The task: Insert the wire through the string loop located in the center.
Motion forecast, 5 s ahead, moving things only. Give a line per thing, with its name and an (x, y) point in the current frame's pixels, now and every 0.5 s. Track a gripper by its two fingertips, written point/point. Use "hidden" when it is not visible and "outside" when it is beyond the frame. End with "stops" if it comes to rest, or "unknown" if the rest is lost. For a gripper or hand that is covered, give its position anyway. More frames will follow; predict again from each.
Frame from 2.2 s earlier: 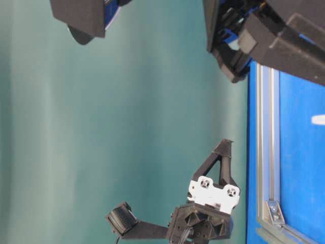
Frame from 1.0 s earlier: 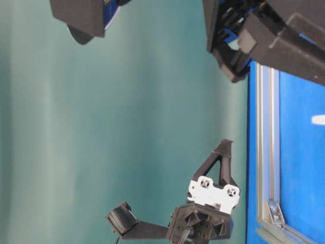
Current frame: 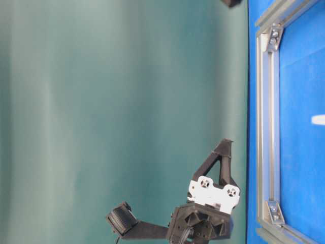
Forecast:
right gripper: outside outside (311, 40)/(317, 35) (312, 41)/(318, 35) (312, 41)/(318, 36) (312, 41)/(318, 36) (312, 41)/(318, 36) (312, 41)/(318, 36) (312, 42)/(318, 36) outside (324, 110)/(324, 106)

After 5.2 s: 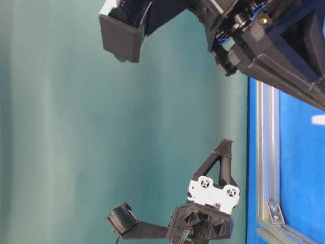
left gripper: (229, 140)/(227, 140) (232, 138)/(230, 138) (258, 127)/(255, 127) (272, 130)/(268, 129) (286, 133)/(278, 132) (301, 136)/(279, 133) (321, 139)/(308, 134) (324, 142)/(322, 137) (324, 142)/(324, 138) stops

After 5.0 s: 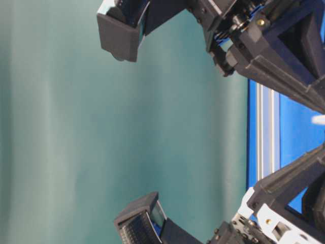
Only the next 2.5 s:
black USB wire: hidden (324, 125) (324, 130) (315, 185) hidden hidden
left gripper: (324, 140)/(324, 139) (324, 140)/(324, 139) (324, 170)/(324, 169) outside outside outside
right gripper: (324, 112)/(324, 108) (317, 112)/(324, 99) (313, 114)/(324, 92) (303, 107)/(324, 85) stops

